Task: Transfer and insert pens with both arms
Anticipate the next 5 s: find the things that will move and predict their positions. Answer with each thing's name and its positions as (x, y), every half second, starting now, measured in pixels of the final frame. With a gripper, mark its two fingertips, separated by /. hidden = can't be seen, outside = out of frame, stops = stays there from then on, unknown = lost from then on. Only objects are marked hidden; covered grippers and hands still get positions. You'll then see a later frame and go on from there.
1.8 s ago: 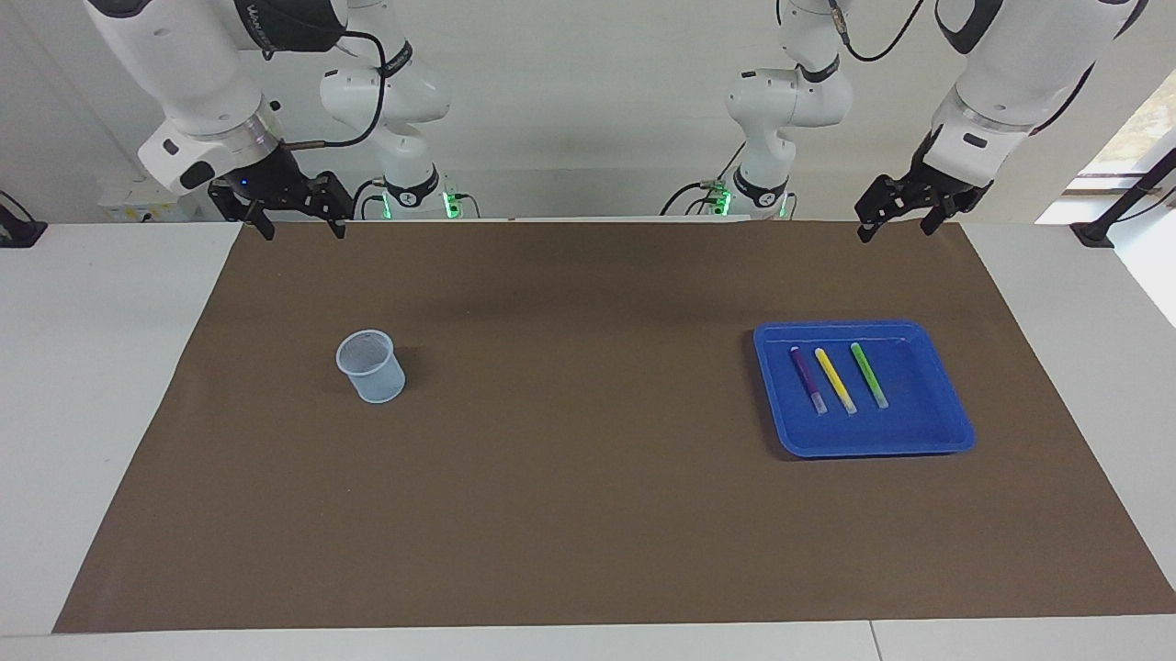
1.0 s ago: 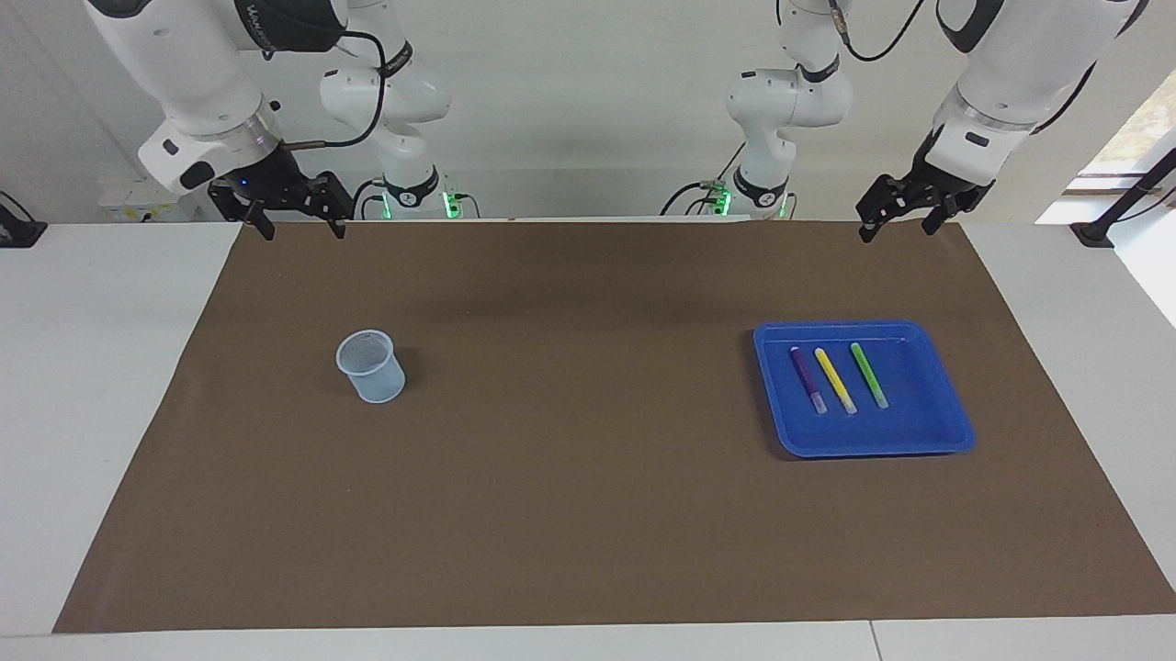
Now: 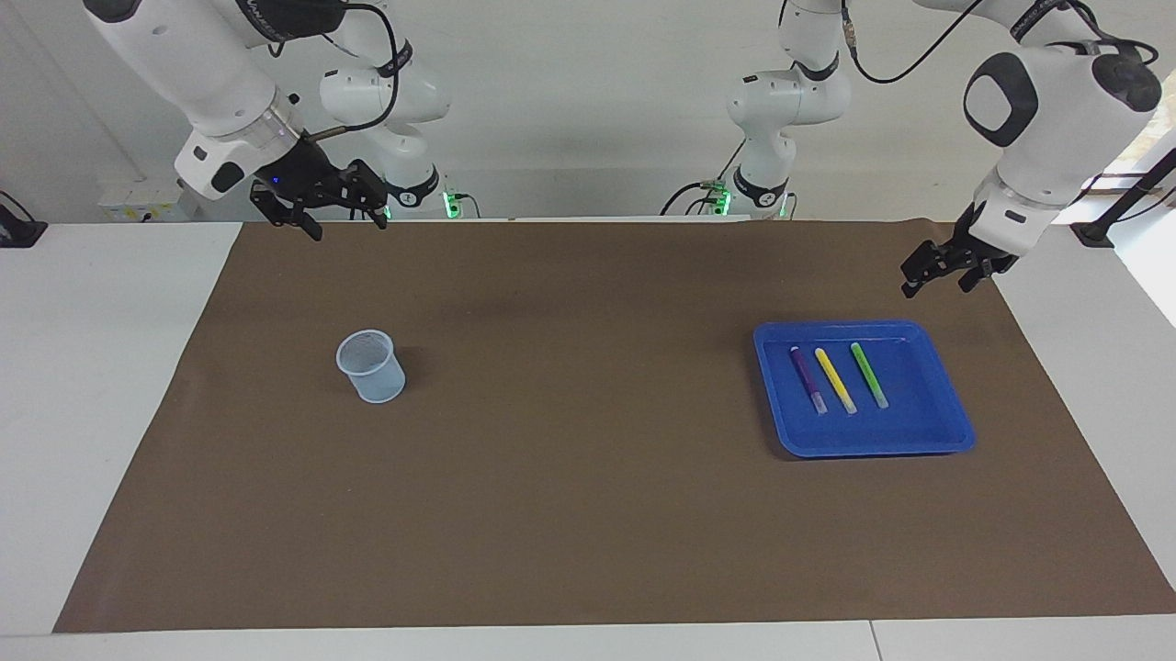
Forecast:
green pen: (869, 375) (869, 375) (869, 375) (869, 375) (873, 375) (875, 375) (876, 370) (838, 340) (730, 295) (682, 285) (663, 270)
robot's left gripper: (912, 289)/(965, 283) (884, 348)/(930, 347) (868, 366)/(910, 366) (861, 379)/(895, 379) (865, 384)/(890, 384) (875, 386)/(883, 386) (874, 384)/(882, 384) (853, 345)/(860, 341) (744, 309)/(748, 302) (677, 297)/(679, 290) (670, 282)/(671, 275)
robot's right gripper: (321, 235)/(381, 224) (392, 257)/(445, 240) (456, 272)/(500, 257) (487, 275)/(526, 261) (502, 275)/(539, 261) (502, 274)/(539, 262) (504, 272)/(541, 263) (508, 270)/(545, 261) (554, 264)/(586, 254) (615, 246)/(649, 233) (624, 246)/(650, 236)

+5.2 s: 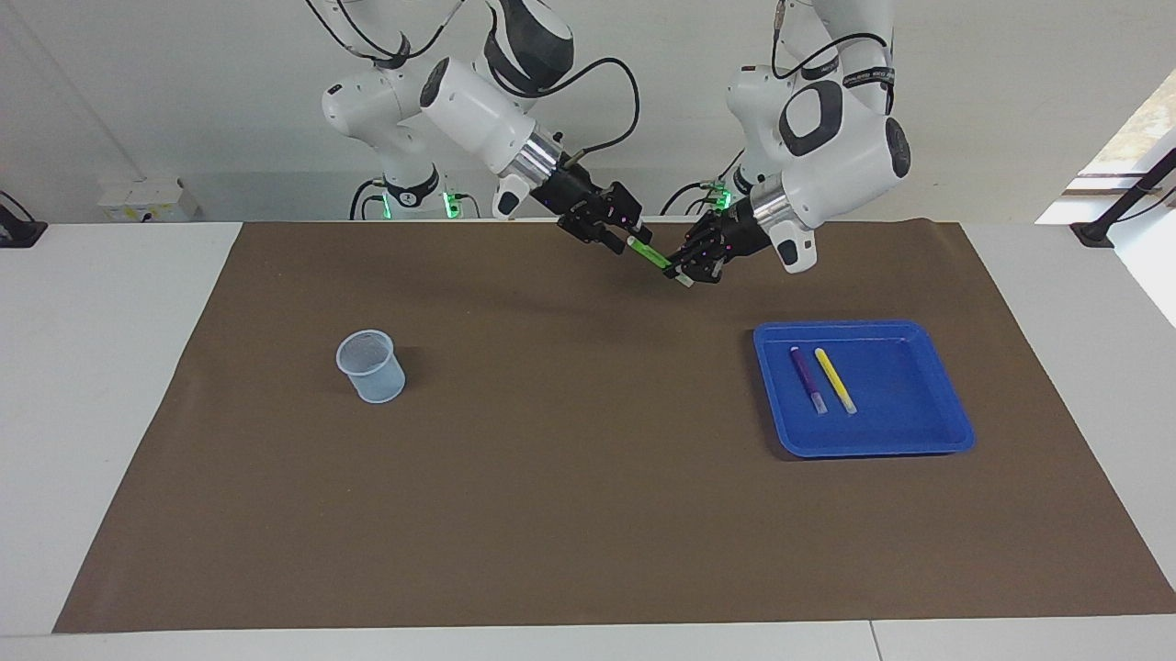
green pen: (660, 261) (660, 261) (660, 261) (660, 263) (660, 264) (660, 264) (660, 264) (660, 264) (659, 264) (649, 265) (510, 274)
robot's left gripper: (668, 276)/(669, 268) (668, 276)/(668, 269) (667, 276)/(668, 269) (668, 278)/(668, 270) (668, 278)/(668, 271) (667, 278)/(667, 271) (667, 278)/(667, 270) (667, 278)/(667, 270) (667, 278)/(667, 270) (674, 288)/(671, 250) (707, 302)/(703, 263)
robot's right gripper: (624, 249)/(651, 239) (630, 251)/(651, 243) (634, 249)/(653, 241) (644, 245)/(651, 242) (646, 244)/(650, 243) (646, 244)/(649, 243) (627, 254)/(651, 245) (636, 252)/(648, 248) (638, 252)/(645, 250) (611, 261)/(619, 258) (459, 264)/(470, 261)

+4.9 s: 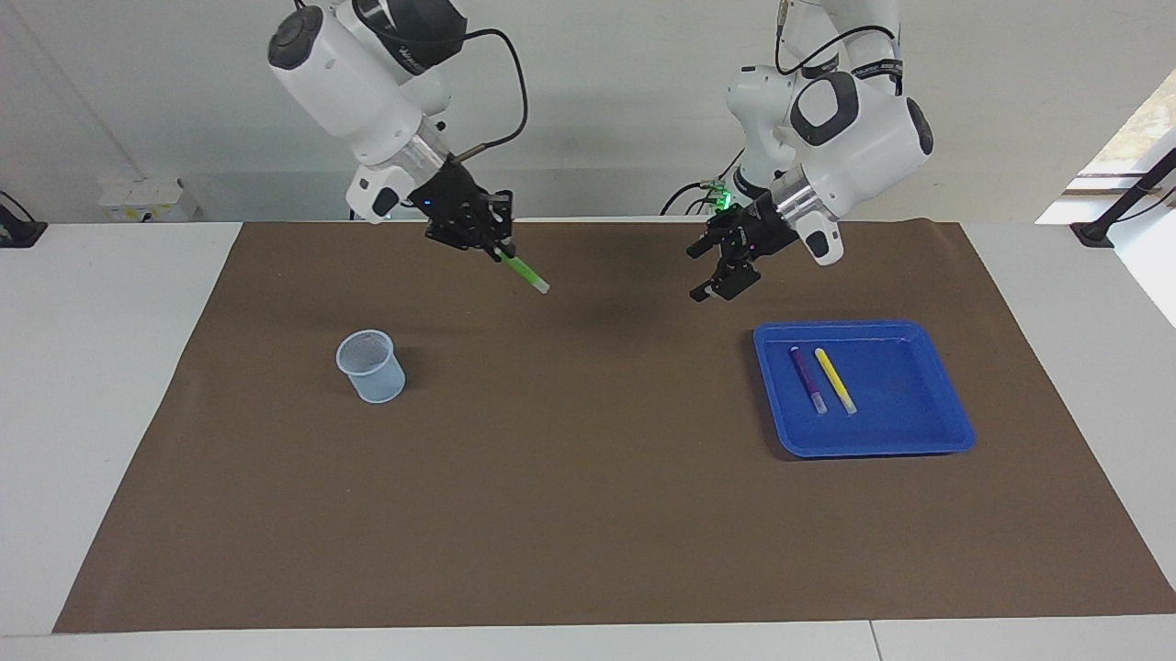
green pen: (522, 270) (402, 315) (380, 339) (380, 354) (383, 356) (383, 352) (368, 357) (360, 362) stops
robot's left gripper: (702, 300)/(698, 261) (770, 321)/(772, 286) (843, 341)/(857, 312) (861, 374)/(895, 360) (825, 396)/(868, 388) (829, 390)/(873, 383) (830, 389)/(866, 385) (833, 389)/(859, 386) (833, 388)/(852, 386) (839, 388)/(847, 387) (853, 378)/(861, 376)
robot's right gripper: (477, 260)/(487, 257) (382, 307)/(393, 304) (356, 327)/(367, 322) (351, 336)/(371, 327) (353, 324)/(406, 298) (453, 291)/(497, 270) (525, 271)/(565, 257) (610, 251)/(646, 244) (639, 239)/(672, 235) (645, 236)/(678, 230) (648, 234)/(682, 228)

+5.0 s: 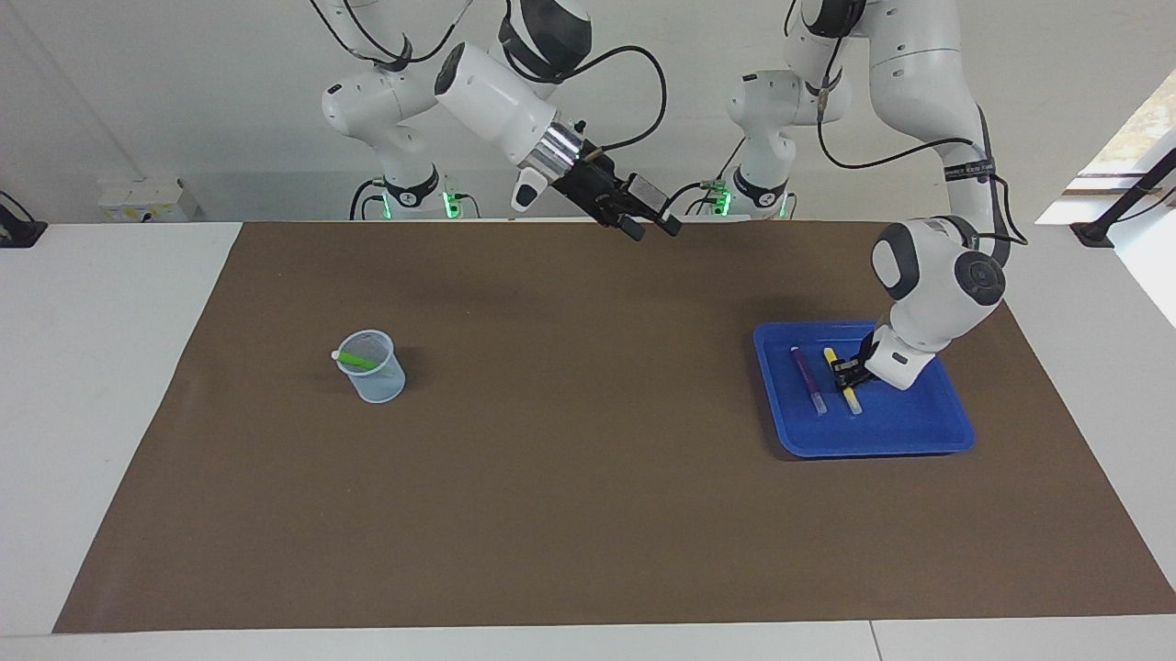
yellow pen: (842, 380) (850, 344) (773, 269) (716, 238) (704, 231) (704, 231) (706, 231) (585, 252) (433, 280) (374, 311) (372, 337)
robot's left gripper: (854, 376)/(862, 375) (831, 324)/(835, 319) (774, 276)/(775, 269) (725, 251)/(726, 243) (711, 245)/(711, 237) (711, 245)/(711, 237) (713, 248)/(713, 237) (732, 271)/(731, 226) (792, 313)/(799, 276) (806, 346)/(843, 327) (798, 386)/(843, 380)
robot's right gripper: (648, 233)/(683, 227) (655, 232)/(690, 223) (658, 231)/(692, 222) (663, 230)/(696, 221) (682, 224)/(714, 214) (692, 226)/(708, 220) (693, 228)/(701, 226) (584, 251)/(595, 249) (392, 284)/(404, 279) (365, 318)/(376, 312) (367, 326)/(377, 320)

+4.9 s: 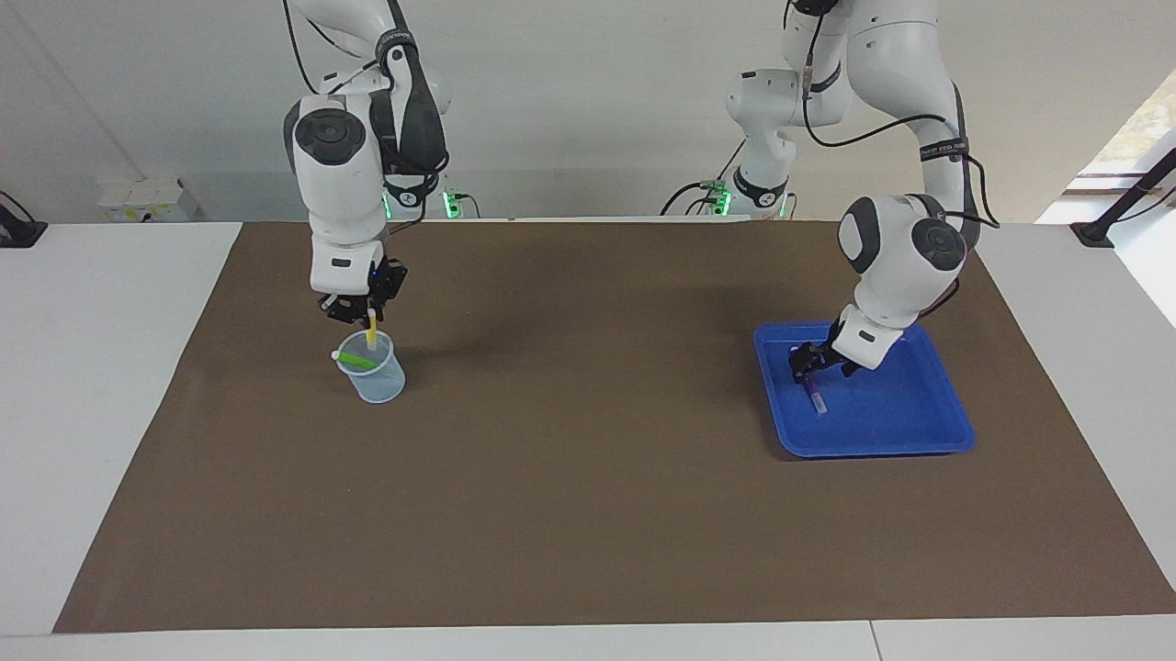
yellow pen: (371, 329) (373, 364) stops
purple pen: (808, 380) (808, 380) (809, 380) (810, 378) (816, 374) (810, 335) (758, 280) (706, 252) (676, 244) stops
robot's left gripper: (801, 378)/(846, 371) (795, 397)/(840, 392) (798, 400)/(833, 397) (814, 401)/(822, 400) (818, 397)/(826, 397) (822, 353)/(829, 350) (778, 305)/(781, 299) (714, 271)/(716, 263) (692, 264)/(692, 256) stops
robot's right gripper: (367, 326)/(377, 320) (352, 331)/(388, 310) (381, 323)/(432, 295) (439, 300)/(489, 281) (488, 273)/(531, 269) (530, 264)/(567, 258) (601, 251)/(638, 247) (650, 236)/(688, 226) (655, 242)/(686, 231) (657, 243)/(686, 233) (666, 237)/(692, 227)

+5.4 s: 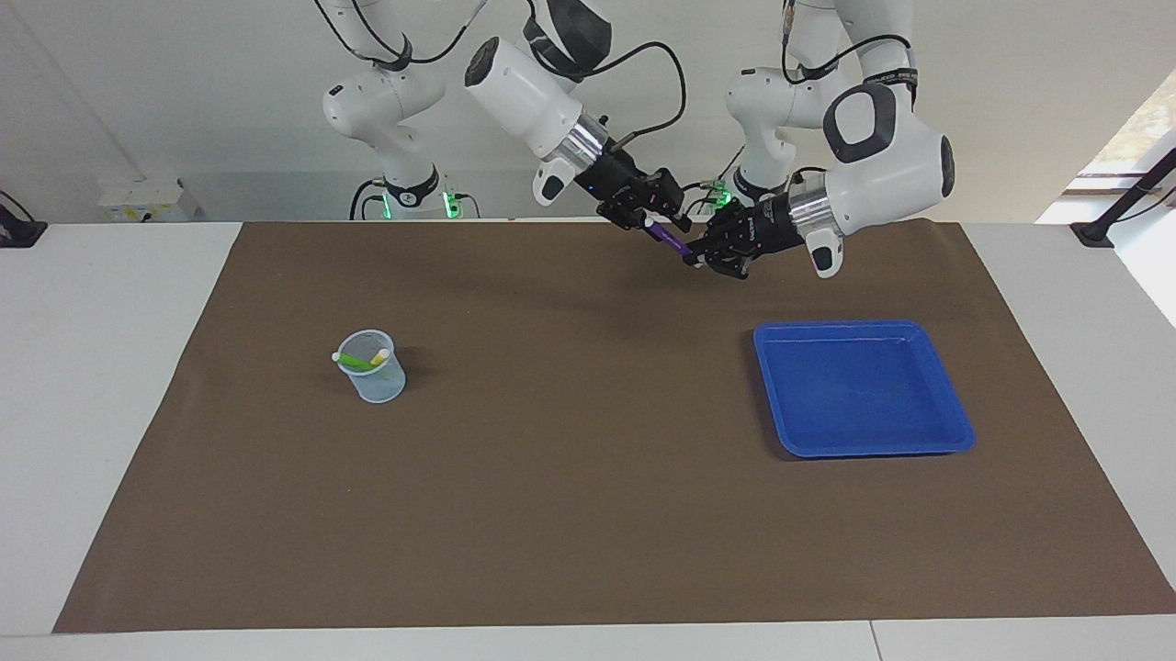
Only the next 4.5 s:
purple pen: (674, 242) (674, 242) (674, 242) (674, 242) (634, 250) (520, 250) (446, 286) (365, 326) (368, 344) (372, 353)
robot's left gripper: (687, 262)/(687, 254) (687, 262)/(687, 254) (687, 262)/(687, 254) (689, 263)/(689, 254) (698, 278)/(697, 234) (729, 291)/(730, 247) (787, 311)/(810, 276) (874, 271)/(924, 255) (889, 247)/(949, 239) (889, 255)/(949, 248)
robot's right gripper: (665, 237)/(690, 228) (658, 244)/(681, 236) (662, 242)/(681, 236) (666, 242)/(675, 239) (629, 251)/(639, 249) (443, 259)/(454, 256) (364, 303)/(375, 297) (361, 330)/(371, 324) (338, 337)/(376, 316) (320, 267)/(384, 251)

